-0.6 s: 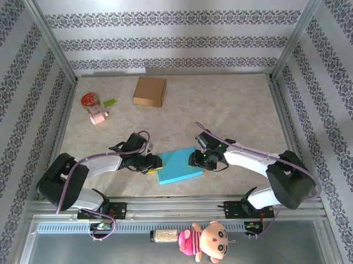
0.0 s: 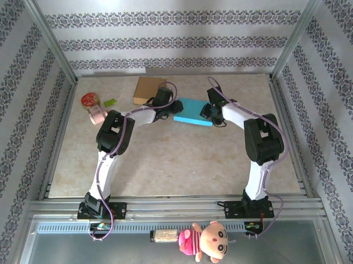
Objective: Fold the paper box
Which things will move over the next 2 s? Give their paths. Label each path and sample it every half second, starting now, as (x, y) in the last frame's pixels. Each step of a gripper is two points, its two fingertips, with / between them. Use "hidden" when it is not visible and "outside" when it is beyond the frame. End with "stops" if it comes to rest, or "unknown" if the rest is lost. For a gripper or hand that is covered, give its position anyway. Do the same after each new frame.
blue paper box: (195, 112) (195, 101) stops
robot's left gripper: (177, 109)/(181, 107) (176, 101)/(186, 99) (172, 83)/(185, 82) (116, 106)/(137, 107) (90, 141)/(110, 137)
robot's right gripper: (204, 115)/(212, 119) (198, 101)/(214, 107) (215, 80)/(233, 85) (231, 112)/(252, 115) (228, 131)/(247, 131)

